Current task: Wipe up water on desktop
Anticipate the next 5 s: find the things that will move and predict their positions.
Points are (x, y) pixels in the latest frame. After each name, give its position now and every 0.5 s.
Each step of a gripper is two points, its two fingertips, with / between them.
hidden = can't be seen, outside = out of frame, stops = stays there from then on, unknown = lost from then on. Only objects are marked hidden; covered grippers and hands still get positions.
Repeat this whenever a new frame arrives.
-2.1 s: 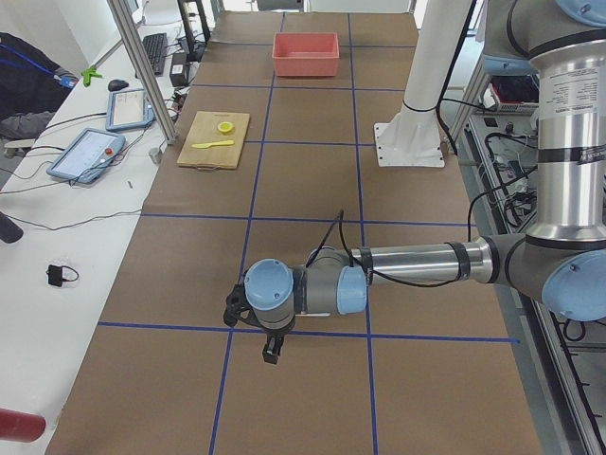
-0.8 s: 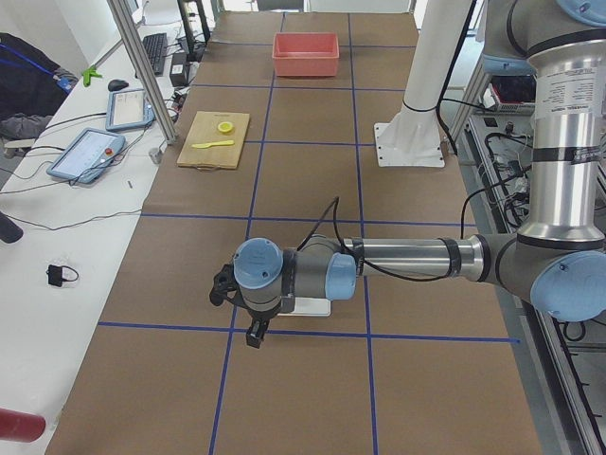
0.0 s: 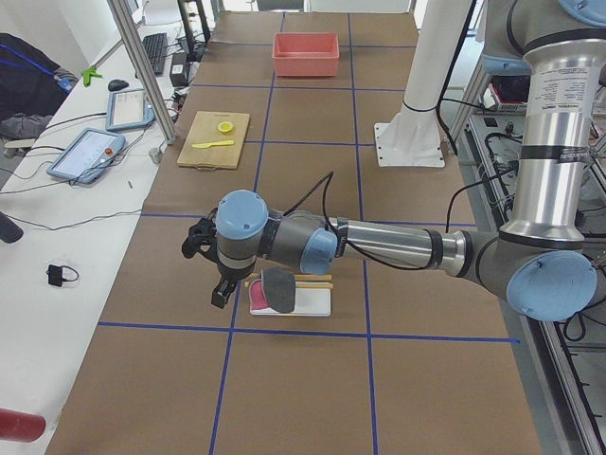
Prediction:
grey and pink cloth: (274, 291) (274, 292) (274, 292) (273, 293) (273, 292) (272, 292) (270, 289) (258, 250) (257, 217) (259, 186) (263, 158)
robot's left gripper: (224, 300)/(242, 269) (243, 299)/(252, 267) (257, 296)/(261, 267) (257, 299)/(262, 274) (256, 286)/(257, 281) (256, 281)/(256, 280) (254, 267)/(254, 266) (244, 230)/(244, 229) (239, 198)/(238, 197) (247, 171)/(247, 171) (252, 140)/(252, 139)
robot's right gripper: outside outside outside outside outside outside outside outside (296, 1)/outside (290, 11)/(287, 3) (281, 31)/(276, 25)

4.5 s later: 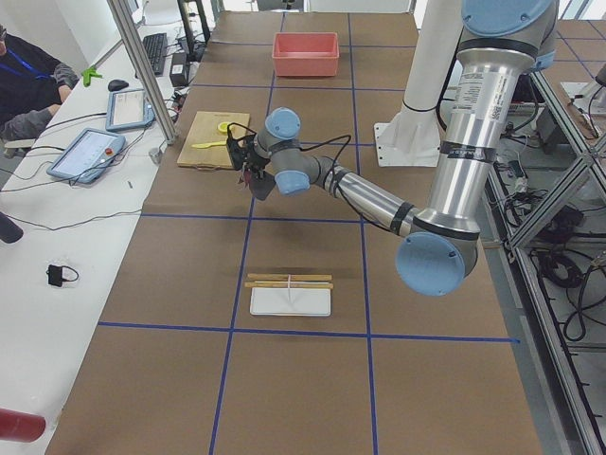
grey and pink cloth: (259, 183) (263, 155) (266, 127) (271, 108) (276, 98) (288, 91) (301, 84) stops
robot's left gripper: (248, 169)/(247, 168) (252, 137)/(252, 136) (257, 114)/(256, 113) (258, 98)/(257, 98) (266, 88)/(265, 88) (284, 74)/(283, 74) (292, 71)/(292, 71) (297, 69)/(297, 69) (303, 72)/(302, 72) (303, 74)/(303, 74) (303, 78)/(302, 77)
robot's right gripper: (290, 12)/(286, 5) (280, 33)/(275, 27) (276, 57)/(272, 49) (285, 80)/(279, 71) (298, 97)/(291, 86) (300, 100)/(293, 88) (300, 100)/(293, 88) (298, 99)/(293, 89) (297, 98)/(293, 90) (296, 96)/(293, 91) (294, 94)/(293, 93)

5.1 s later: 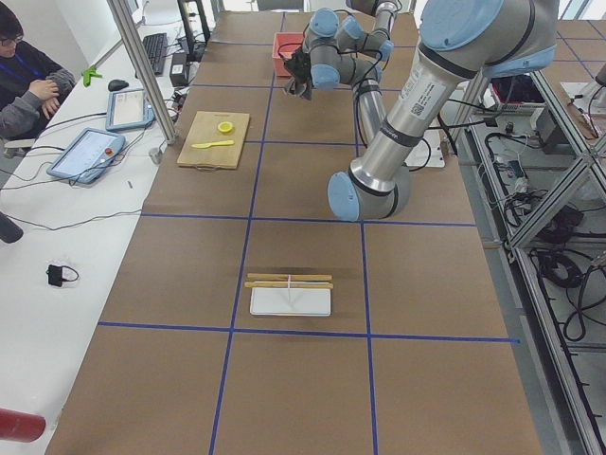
grey and pink cloth: (300, 86) (301, 91) (302, 97) (302, 100) (302, 96) (302, 95) (298, 91) (296, 89) (295, 91) (292, 97) (293, 111)
robot's left gripper: (303, 78)/(302, 78) (301, 84)/(300, 84) (290, 103)/(286, 98) (276, 138)/(268, 117) (252, 173)/(258, 154) (221, 215)/(238, 202) (216, 291)/(229, 265) (245, 330)/(250, 296) stops
robot's right gripper: (293, 94)/(293, 93) (293, 93)/(293, 92) (293, 91)/(293, 91) (293, 90)/(293, 89) (293, 90)/(293, 89) (292, 89)/(292, 89) (290, 86)/(290, 85) (297, 71)/(297, 71) (295, 71)/(295, 71) (289, 85)/(289, 84) (294, 108)/(294, 108)

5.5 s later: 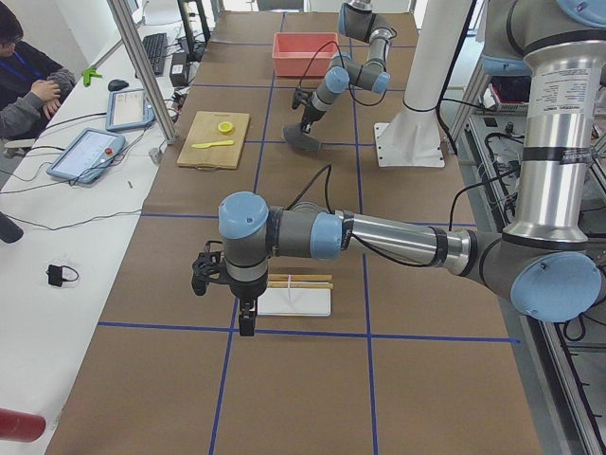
grey and pink cloth: (301, 138) (297, 119) (293, 100) (294, 97) (296, 98) (295, 90) (292, 75) (289, 60) (289, 53) (291, 52) (293, 50)
robot's left gripper: (249, 332)/(253, 298) (249, 332)/(253, 298) (249, 331)/(253, 297) (250, 328)/(254, 294) (250, 328)/(254, 293) (250, 329)/(254, 295) (252, 331)/(255, 296) (260, 335)/(261, 300) (267, 333)/(266, 298) stops
robot's right gripper: (300, 132)/(300, 132) (297, 122)/(297, 121) (293, 88)/(293, 88) (298, 68)/(298, 67) (297, 96)/(297, 95) (299, 124)/(299, 124) (297, 106)/(297, 105) (294, 61)/(294, 61) (292, 26)/(292, 25) (302, 7)/(302, 7) (304, 22)/(302, 18)

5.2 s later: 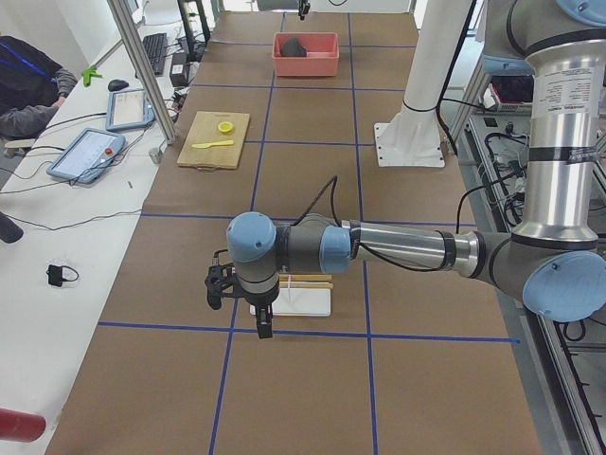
robot's left gripper: (266, 331)/(265, 296) (267, 332)/(266, 296) (278, 340)/(275, 305) (288, 345)/(284, 310) stops
robot's right gripper: (305, 26)/(302, 19) (309, 19)/(307, 11) (316, 8)/(317, 1) (318, 5)/outside stops

